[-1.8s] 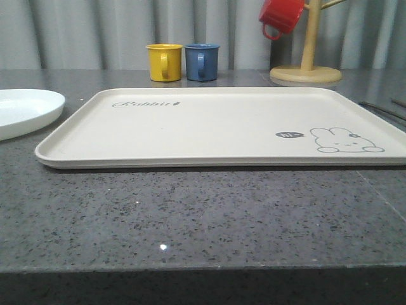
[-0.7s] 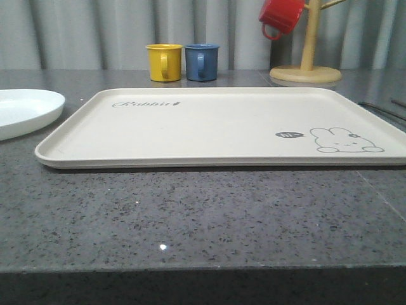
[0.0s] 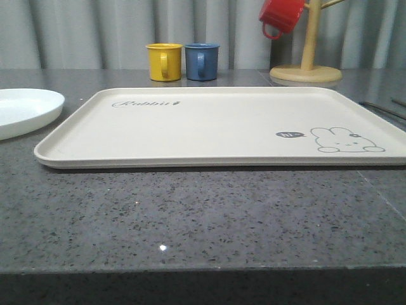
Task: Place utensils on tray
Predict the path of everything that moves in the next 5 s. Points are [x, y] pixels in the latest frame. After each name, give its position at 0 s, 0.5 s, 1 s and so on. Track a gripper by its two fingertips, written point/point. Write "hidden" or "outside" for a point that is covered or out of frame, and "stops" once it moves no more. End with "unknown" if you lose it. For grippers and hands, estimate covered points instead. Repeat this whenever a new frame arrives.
white plate: [13, 114] [13, 114] [13, 114] [13, 114] [13, 114] [13, 114] [8, 112] [11, 76] [67, 66] [150, 107] [153, 115]
left gripper: outside outside outside outside outside outside [5, 136]/[3, 120] [21, 89]/[18, 76] [93, 75]/[84, 61] [185, 116]/[169, 100] [205, 68]/[183, 59]

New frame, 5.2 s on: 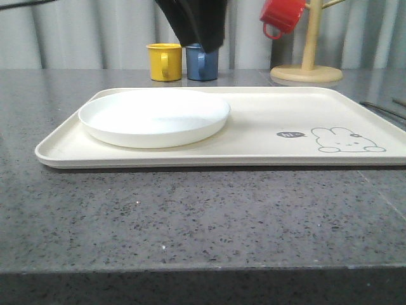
metal fork: [388, 112] [388, 112] [388, 112] [388, 112] [388, 112] [388, 112] [388, 112] [388, 112] [380, 109] [342, 94] [304, 79]
right gripper: outside outside outside outside outside outside outside [388, 122]/[398, 126] [377, 118]/[387, 122] [334, 100]/[344, 103] [291, 82]/[300, 83]

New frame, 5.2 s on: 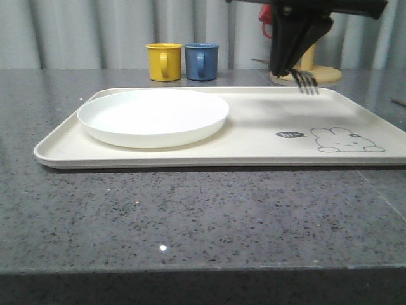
metal fork: [289, 73] [267, 114] [260, 124] stops
pair of metal chopsticks: [400, 104] [400, 104] [400, 104] [400, 104] [400, 104] [400, 104] [401, 102] [404, 98] [398, 68] [353, 95] [312, 120]
right gripper: [274, 75]/[283, 76] [256, 113]/[265, 113] [248, 120]/[268, 121] outside outside outside outside outside outside outside [309, 122]/[322, 124]

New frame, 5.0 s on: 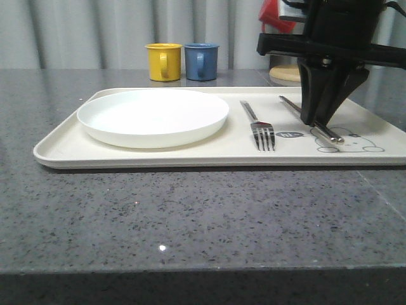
pair of metal chopsticks: [312, 120] [310, 123] [307, 126] stops
metal spoon: hidden hidden hidden hidden hidden hidden hidden [392, 75] [368, 118] [362, 123] [357, 127]
right gripper: [306, 124]/[319, 126] [338, 99]/[358, 99] [370, 74]/[398, 72] outside outside outside outside outside [356, 119]/[367, 121] [349, 120]/[364, 122] [343, 121]/[362, 123]

